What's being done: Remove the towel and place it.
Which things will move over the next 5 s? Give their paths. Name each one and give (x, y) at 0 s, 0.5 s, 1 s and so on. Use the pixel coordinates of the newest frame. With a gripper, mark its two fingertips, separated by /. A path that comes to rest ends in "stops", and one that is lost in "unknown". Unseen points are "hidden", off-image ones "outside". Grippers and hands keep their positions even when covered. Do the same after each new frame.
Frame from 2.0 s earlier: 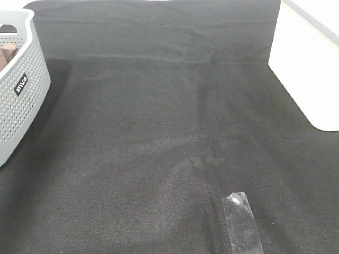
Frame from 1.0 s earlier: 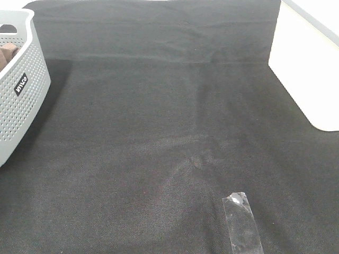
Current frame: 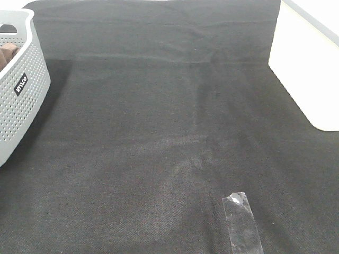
brown towel: (6, 56) (6, 56) (6, 56) (6, 56) (6, 55) (8, 50) (33, 36) (52, 46) (67, 47) (73, 47) (76, 46)
right gripper: outside outside outside outside outside outside outside (265, 83)/(307, 48) (187, 89)/(220, 59) (140, 63)/(170, 38) (102, 74)/(132, 44)

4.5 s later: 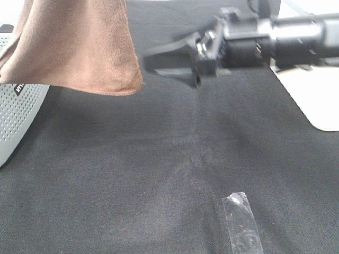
brown towel: (73, 48) (76, 46) (79, 46) (82, 46) (112, 50) (144, 55) (180, 59) (168, 49) (169, 49) (162, 37) (180, 39)
right gripper: (143, 62)/(172, 38) (105, 73)/(135, 44) (114, 67)/(132, 49) (126, 60)/(132, 55) outside outside outside outside outside outside outside

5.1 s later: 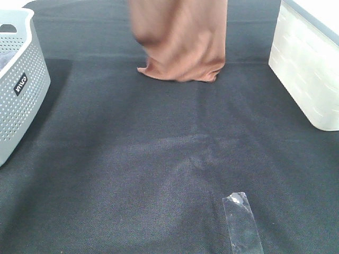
brown towel: (183, 39) (184, 39) (179, 39) (174, 38) (158, 50) (165, 77) (172, 125) (170, 167) (168, 183) (172, 182) (171, 181)
left gripper: outside outside outside outside (28, 22)/(25, 25) outside (7, 188)/(6, 193) (8, 216)/(7, 220) outside outside outside
right gripper: outside outside outside outside (270, 6)/(268, 4) (291, 39)/(288, 36) (318, 111)/(316, 106) (325, 188)/(324, 183) (321, 237)/(320, 233) (318, 244)/(316, 241) outside

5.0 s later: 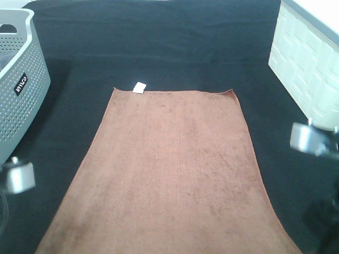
left gripper: outside outside outside outside outside outside outside (105, 169)/(97, 171) (90, 123)/(58, 123) (85, 100)/(48, 102) (106, 98)/(75, 102)
right gripper: outside outside outside outside outside outside outside (293, 142)/(301, 139) (254, 99)/(297, 96) (236, 73)/(280, 78) (226, 94)/(265, 98)

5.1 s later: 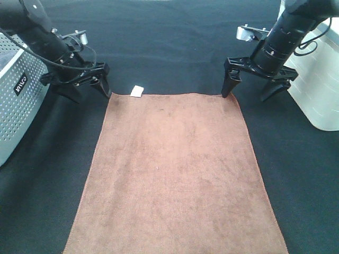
brown towel: (174, 182) (174, 182) (174, 182) (174, 182) (174, 181) (176, 176) (178, 160) (178, 153) (178, 153) (178, 159) (177, 163)
left gripper: (109, 97)/(79, 103) (118, 103)/(91, 108) (122, 103)/(97, 106) (136, 105)/(117, 106) (126, 106)/(123, 106) (126, 90)/(123, 90) (125, 52)/(123, 52) (122, 38)/(120, 38) (122, 39)/(119, 39) (122, 53)/(119, 53) (122, 62)/(120, 63)
right gripper: (224, 97)/(263, 101) (220, 103)/(255, 105) (217, 99)/(251, 103) (215, 105)/(237, 104) (227, 104)/(230, 103) (226, 81)/(229, 81) (228, 46)/(230, 45) (227, 33)/(230, 33) (226, 35)/(228, 34) (223, 49)/(225, 49) (221, 59)/(224, 59)

